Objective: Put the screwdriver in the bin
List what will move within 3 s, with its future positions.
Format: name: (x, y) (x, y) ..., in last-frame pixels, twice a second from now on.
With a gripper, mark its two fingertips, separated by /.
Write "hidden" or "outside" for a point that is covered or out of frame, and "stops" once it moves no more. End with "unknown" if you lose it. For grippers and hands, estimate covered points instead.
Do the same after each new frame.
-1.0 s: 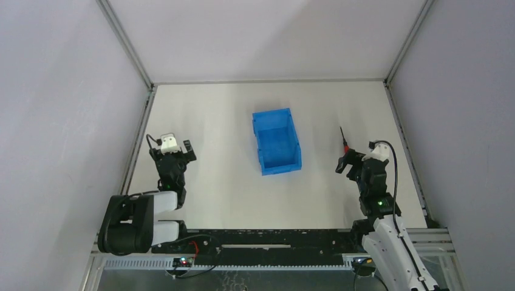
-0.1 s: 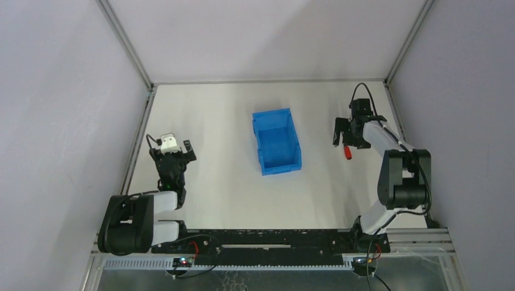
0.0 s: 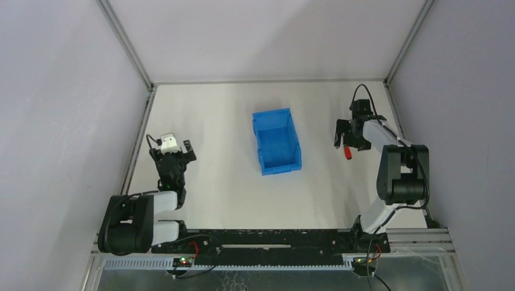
red-handled screwdriver: (345, 143) (347, 130) (349, 115) (309, 112) (277, 131) (273, 144) (272, 145)
right gripper: (336, 146)/(360, 150) (341, 138)/(357, 141) (344, 124)/(353, 126) (306, 123)/(313, 124) (275, 140)/(282, 141) (269, 147)/(280, 147) (294, 124)/(318, 125)

